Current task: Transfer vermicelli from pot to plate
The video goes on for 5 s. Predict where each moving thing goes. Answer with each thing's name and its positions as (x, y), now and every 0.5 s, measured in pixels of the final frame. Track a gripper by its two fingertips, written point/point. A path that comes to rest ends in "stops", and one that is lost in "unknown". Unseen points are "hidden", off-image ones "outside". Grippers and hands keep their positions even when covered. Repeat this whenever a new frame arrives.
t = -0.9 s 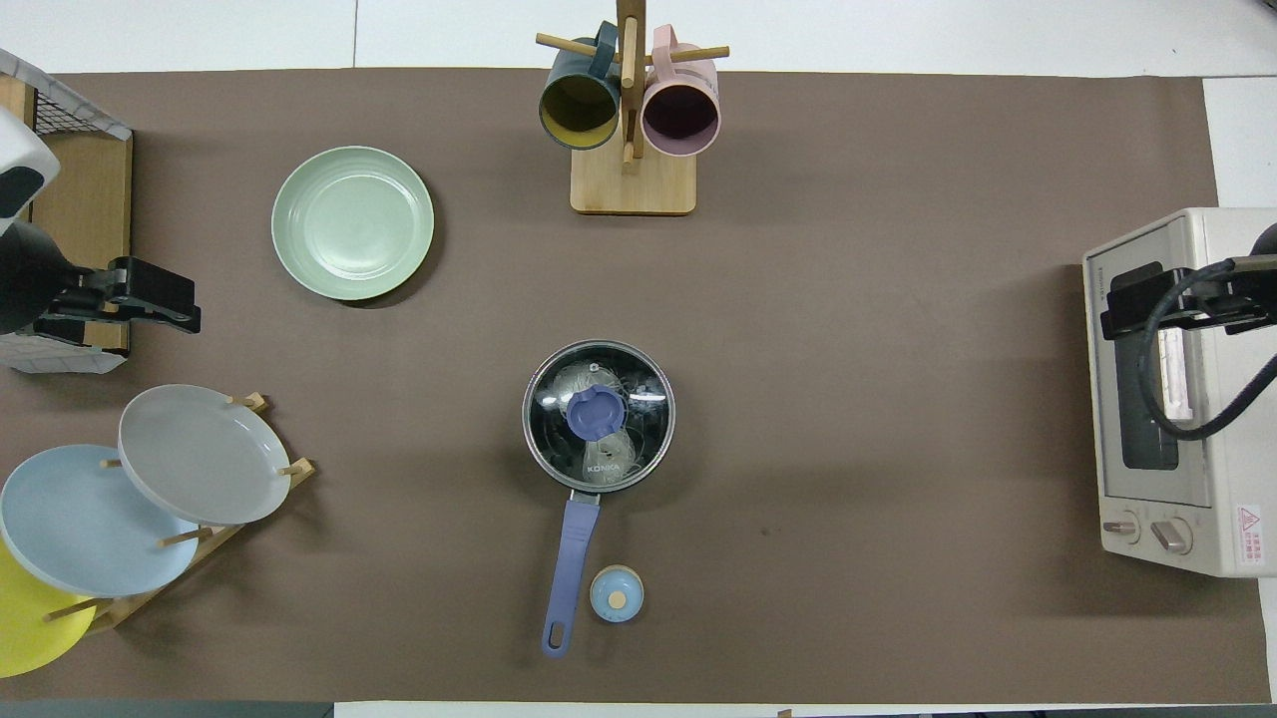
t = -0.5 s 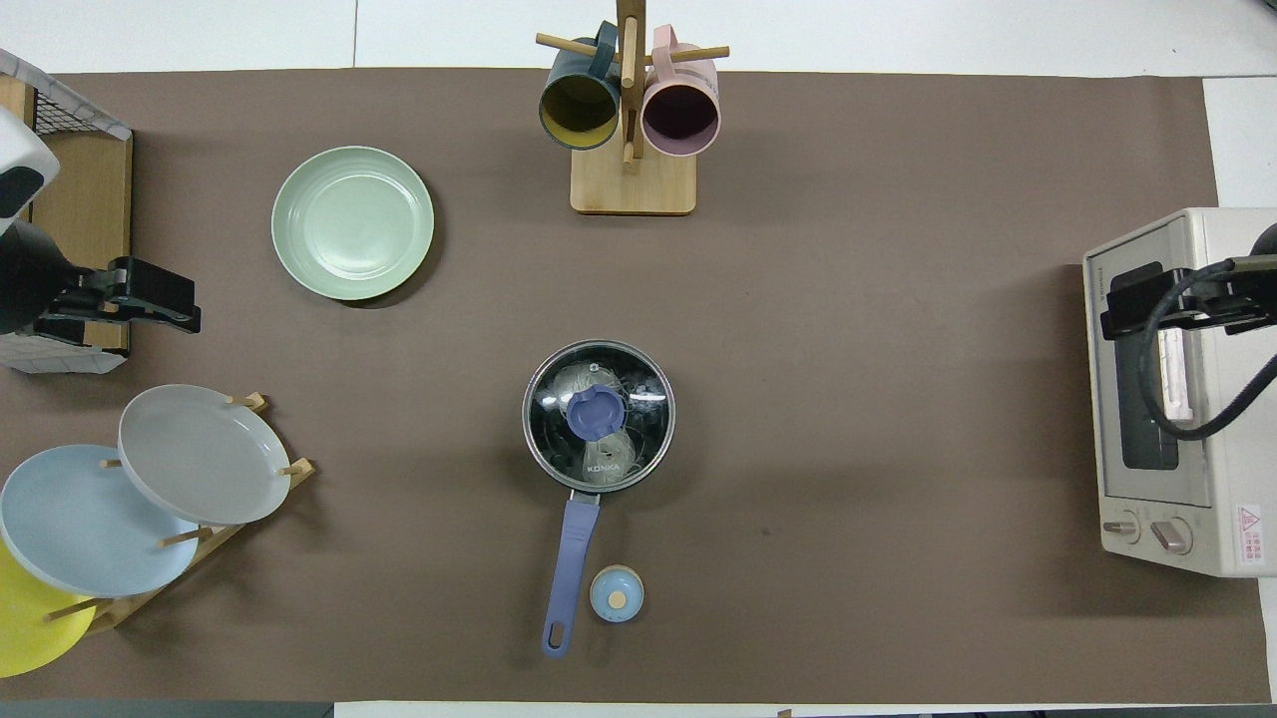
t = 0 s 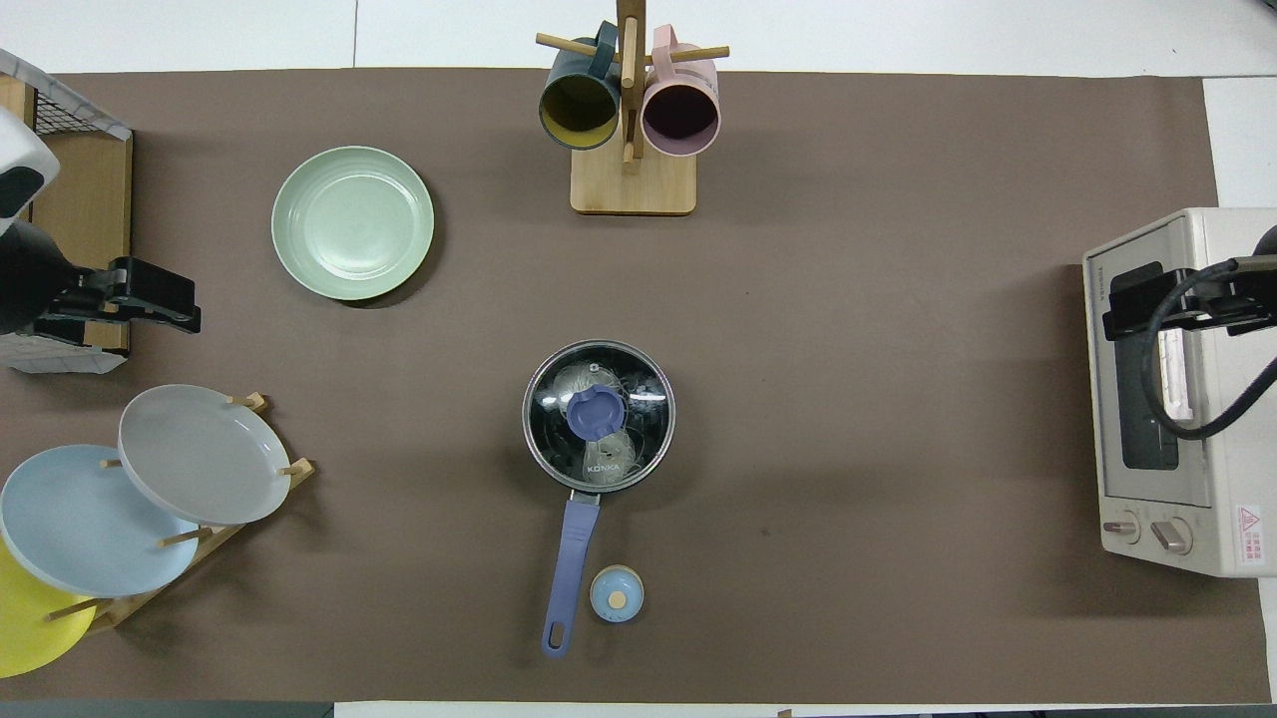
glass lid with blue knob: (599, 415) (599, 415) (599, 415) (599, 415) hidden (599, 415) (599, 415) (599, 415) (657, 375) (803, 313) (922, 311)
robot's left gripper: (185, 317)/(76, 328) (185, 317)/(76, 328) (185, 317)/(76, 328) (185, 317)/(76, 328) (185, 317)/(76, 328) (185, 317)/(76, 328) (186, 317)/(76, 328) (186, 317)/(76, 328) (191, 317)/(81, 328) (348, 341)/(244, 344) (564, 384)/(476, 391)
robot's right gripper: (1227, 321)/(1111, 326) (1083, 320)/(970, 332) (780, 360)/(682, 360) (660, 361)/(568, 365) (621, 391)/(540, 398) (628, 402)/(551, 409) (624, 407)/(561, 413) (623, 405)/(569, 412) (672, 360)/(612, 368) (873, 267)/(813, 284) (992, 276)/(940, 295)

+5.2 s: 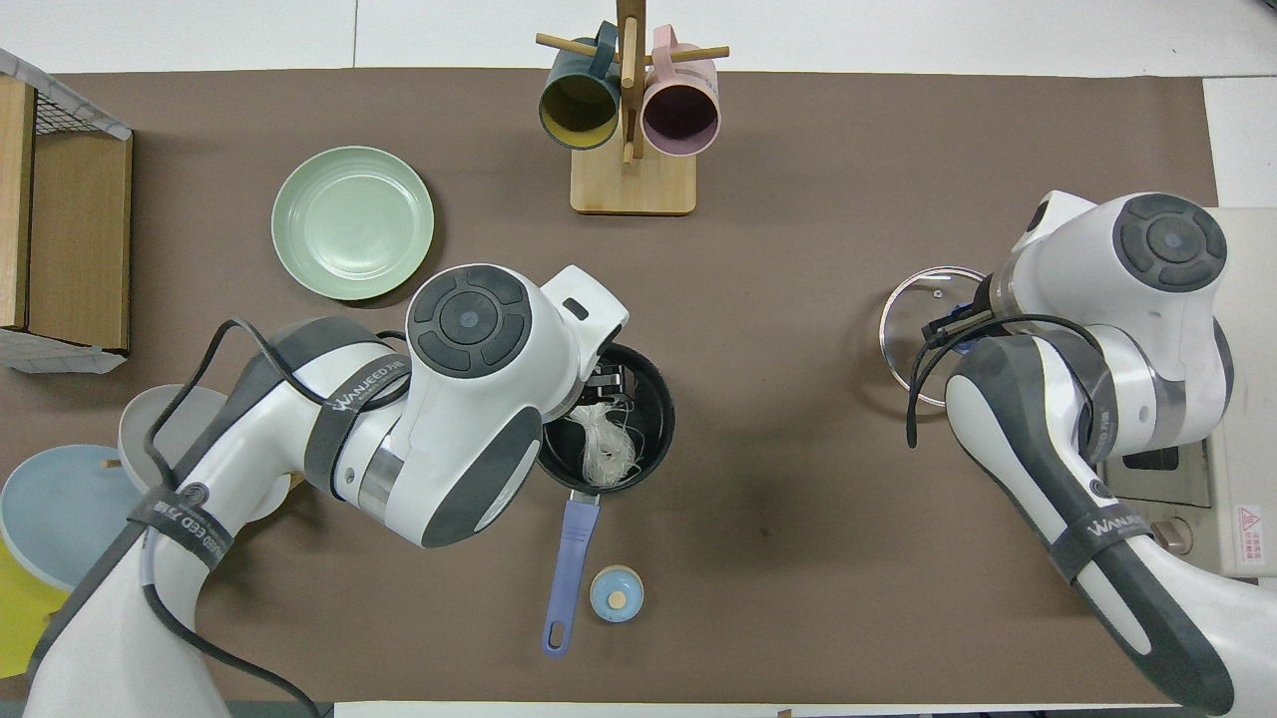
white vermicelli bundle: (597, 421) (597, 421) (597, 421) (598, 421) (577, 412) (431, 333) (309, 241) (325, 217) (345, 214) stops
robot's left gripper: (600, 388)/(519, 393) (619, 407)/(545, 416) (636, 417)/(569, 427) (612, 417)/(591, 420) (566, 397)/(547, 400) (390, 294)/(368, 300) (291, 229)/(272, 233) (334, 212)/(317, 215) (345, 215)/(327, 217) (318, 191)/(244, 202) (193, 251)/(93, 268)
robot's right gripper: (987, 313)/(938, 331) (985, 325)/(937, 342) (996, 328)/(948, 343) (1044, 303)/(967, 326) (1192, 301)/(1085, 324) (1209, 339)/(1099, 358) (1206, 335)/(1097, 353) (1224, 336)/(1115, 352) (1229, 336)/(1119, 352) (1241, 336)/(1129, 351) (1250, 337)/(1136, 352)

